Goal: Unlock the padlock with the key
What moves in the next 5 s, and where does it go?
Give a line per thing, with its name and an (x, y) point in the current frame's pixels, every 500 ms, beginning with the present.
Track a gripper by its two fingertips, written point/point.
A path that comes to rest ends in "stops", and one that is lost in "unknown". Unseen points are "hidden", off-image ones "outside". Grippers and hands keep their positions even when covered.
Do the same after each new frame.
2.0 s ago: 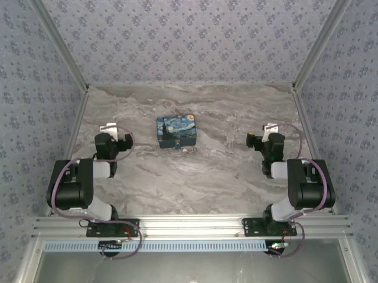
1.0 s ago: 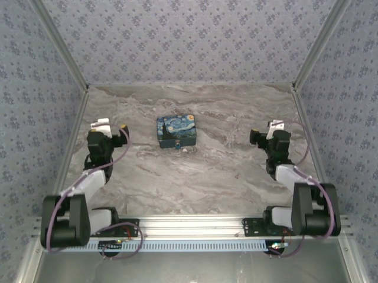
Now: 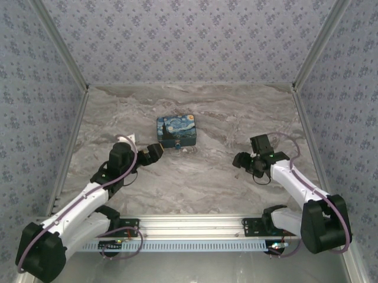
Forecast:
small metal key: (237, 176) (237, 176) hidden hidden hidden hidden hidden hidden hidden (209, 145) (206, 141)
robot's left gripper: (145, 151)/(160, 146) (146, 151)/(162, 146) (146, 149)/(162, 145) (146, 147)/(162, 143) (146, 147)/(162, 143) (146, 147)/(162, 143) (146, 146)/(162, 142) (158, 144)/(171, 138) (185, 138)/(194, 135) (198, 136)/(205, 134) (200, 136)/(206, 135)
robot's right gripper: (236, 163)/(249, 169) (235, 172)/(245, 177) (234, 177)/(241, 180) (234, 176)/(239, 178) (236, 177)/(238, 178) (237, 177)/(237, 177) (234, 171)/(234, 171) (227, 157)/(227, 157) (217, 147)/(217, 146) (210, 147)/(210, 147) (208, 143)/(208, 143)

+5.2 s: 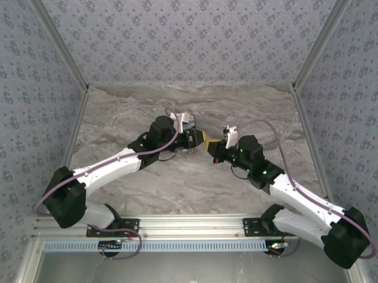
small metal key: (206, 139) (204, 140) (203, 138) (202, 137) (202, 136) (203, 136) (203, 137) (206, 141) (211, 146) (218, 151) (228, 152)
robot's left gripper: (202, 137)/(205, 136) (203, 136)/(203, 136) (200, 131)/(200, 131) (202, 130)/(202, 130) (202, 130)/(202, 130) (203, 131)/(203, 131) (200, 129)/(203, 131) (171, 124)/(184, 124) (163, 137)/(179, 138) (185, 126)/(200, 129) (191, 130)/(206, 134)
robot's right gripper: (206, 143)/(207, 143) (207, 140)/(211, 139) (209, 140)/(213, 136) (200, 141)/(202, 138) (201, 139)/(202, 138) (202, 138)/(202, 137) (202, 138)/(202, 138) (209, 143)/(209, 143) (212, 147)/(212, 147) (220, 153)/(221, 152) (228, 153)/(229, 153)

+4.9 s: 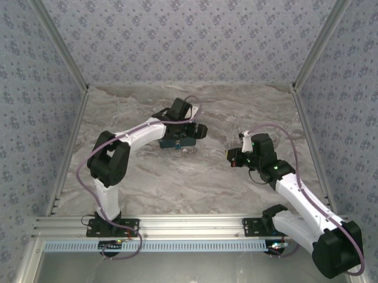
Starry Night tin box: (177, 131) (185, 135) (196, 142) (204, 144) stops
small blue padlock: (178, 146) (178, 147) hidden (194, 157) (195, 156) (195, 156) (195, 156) (195, 156) hidden hidden hidden
small metal key: (227, 152) (234, 151) (240, 150) (243, 151) (238, 150) (219, 148) (212, 145) stops
robot's left gripper: (190, 129)/(204, 133) (195, 138)/(209, 143) (204, 151)/(219, 156) (213, 149)/(228, 154) (200, 141)/(215, 147) (176, 153)/(189, 158) (182, 155)/(194, 160) (187, 154)/(197, 158) (191, 154)/(200, 158) stops
robot's right gripper: (227, 153)/(227, 153) (234, 152)/(234, 152) (243, 153)/(243, 153) (244, 154)/(244, 154) (239, 153)/(239, 153) (218, 152)/(218, 152) (212, 146)/(212, 146) stops

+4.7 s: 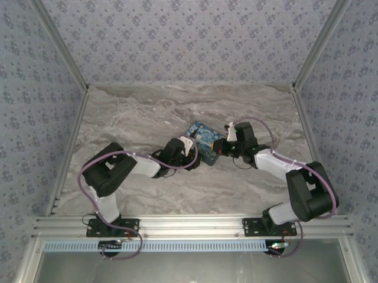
Starry Night tin box: (204, 143) (204, 143) (205, 142) (206, 142) (207, 141) (209, 140) stops
small metal key: (211, 143) (211, 143) (214, 144) (219, 152) (221, 163) (220, 165) (219, 162) (215, 160) (213, 157) (212, 155) (212, 154)
robot's left gripper: (193, 156)/(200, 159) (193, 156)/(198, 158) (194, 156)/(198, 157) (194, 158)/(198, 158) (197, 155)/(201, 155) (204, 152)/(206, 151) stops
robot's right gripper: (212, 147)/(212, 147) (212, 147)/(212, 147) (213, 146)/(213, 147) (222, 155)/(222, 155) (223, 167)/(224, 167) (222, 167)/(222, 167) (219, 166)/(219, 166) (216, 163)/(217, 163) (214, 159)/(215, 159) stops

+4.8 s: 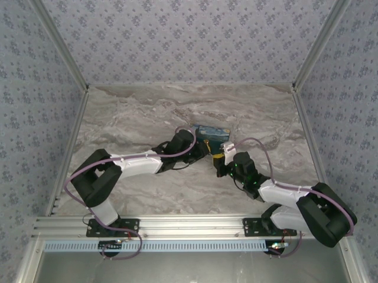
Starry Night tin box: (211, 140) (210, 140) (210, 139) (209, 138) (207, 138) (206, 137) (205, 137) (205, 136) (204, 136) (205, 137) (207, 138)
small metal key: (211, 154) (212, 153) (212, 152) (212, 152) (211, 151) (210, 150) (209, 149) (209, 148) (209, 147) (208, 152) (209, 158)
robot's left gripper: (206, 152)/(208, 150) (207, 151)/(209, 150) (207, 151)/(209, 149) (207, 150)/(209, 149) (206, 149)/(208, 148) (205, 149)/(207, 147) (205, 148)/(207, 146) (205, 148)/(207, 146) (205, 147)/(207, 146) (203, 152)/(205, 150) (197, 161)/(203, 155)
robot's right gripper: (213, 157)/(214, 157) (214, 156)/(214, 156) (214, 155)/(214, 155) (214, 154)/(214, 154) (212, 153)/(213, 153) (211, 152)/(212, 152) (211, 151)/(211, 151) (210, 149)/(210, 149) (209, 148)/(210, 148) (208, 154)/(208, 154) (211, 160)/(211, 160)

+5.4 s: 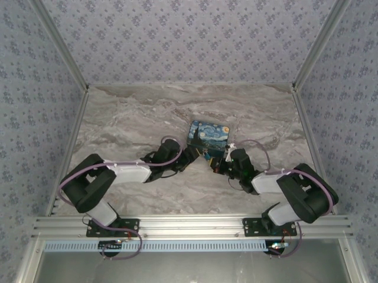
small blue padlock: (207, 156) (208, 157) (209, 157) (209, 158) (209, 158) (210, 157) (204, 156) (198, 157) stops
small metal key: (210, 159) (211, 160) (211, 160) (211, 160) (212, 159) (212, 160) (206, 159) (201, 160) stops
robot's left gripper: (192, 161)/(198, 154) (198, 162)/(204, 157) (206, 160)/(210, 155) (207, 160)/(210, 156) (209, 159)/(210, 157) (209, 158)/(210, 157) (204, 157)/(204, 156) (197, 156)/(197, 156) stops
robot's right gripper: (211, 161)/(211, 161) (211, 163)/(211, 163) (211, 163)/(211, 163) (211, 163)/(211, 163) (211, 162)/(212, 162) (213, 162)/(217, 164) (212, 160)/(226, 158) (200, 175)/(212, 158) (204, 167)/(210, 157) (200, 164)/(204, 156) (201, 160)/(203, 157)

